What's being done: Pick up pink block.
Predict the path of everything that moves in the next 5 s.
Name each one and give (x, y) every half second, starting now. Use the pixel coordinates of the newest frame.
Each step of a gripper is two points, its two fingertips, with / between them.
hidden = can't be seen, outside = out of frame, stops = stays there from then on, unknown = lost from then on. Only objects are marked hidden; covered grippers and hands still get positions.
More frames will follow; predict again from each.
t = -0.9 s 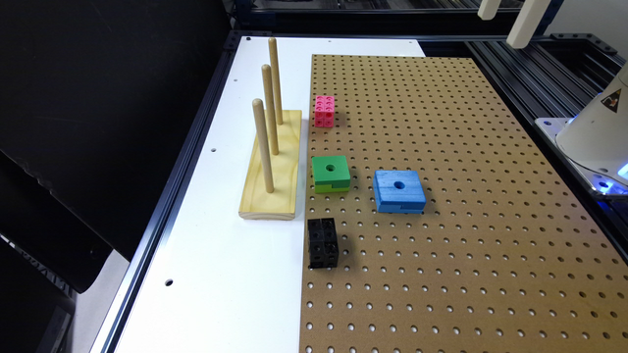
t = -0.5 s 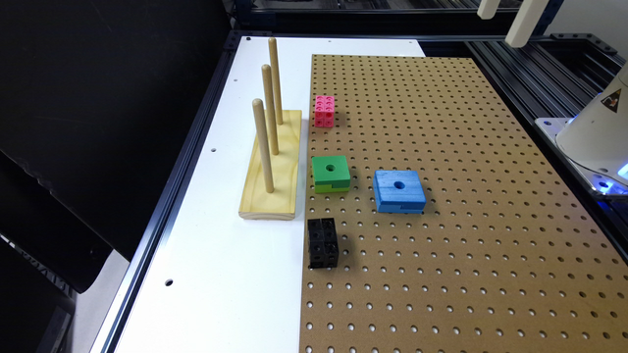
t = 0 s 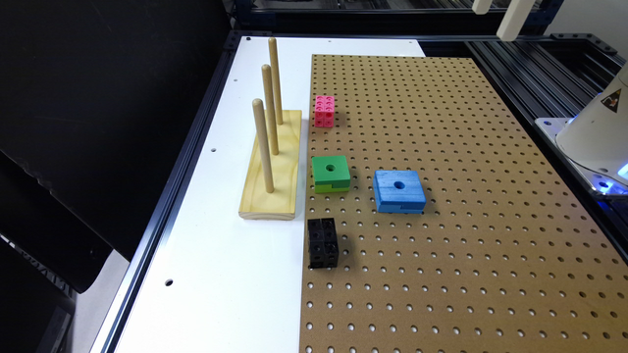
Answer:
robot gripper: (505, 38)/(479, 12) (497, 34)/(473, 8) (483, 31)/(463, 6) (451, 26)/(435, 3) (426, 17)/(414, 0) (390, 8)/(383, 0) (366, 7)/(361, 0) (354, 27)/(350, 7) (349, 51)/(345, 31) (344, 71)/(341, 49) (339, 80)/(336, 58)

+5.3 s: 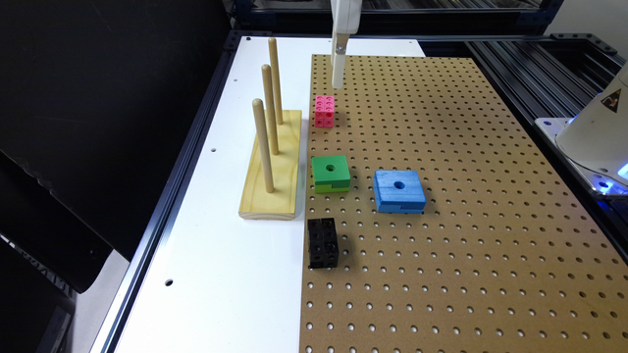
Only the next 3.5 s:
pink block: (325, 112) (325, 112) (325, 112) (325, 112) (325, 112) (325, 107) (327, 88) (330, 68)
robot gripper: (337, 86)/(334, 64) (332, 105)/(329, 81) (329, 117)/(327, 93) (326, 128)/(324, 103) (324, 130)/(323, 107) (324, 125)/(323, 103) (326, 106)/(325, 85) (330, 86)/(328, 65)

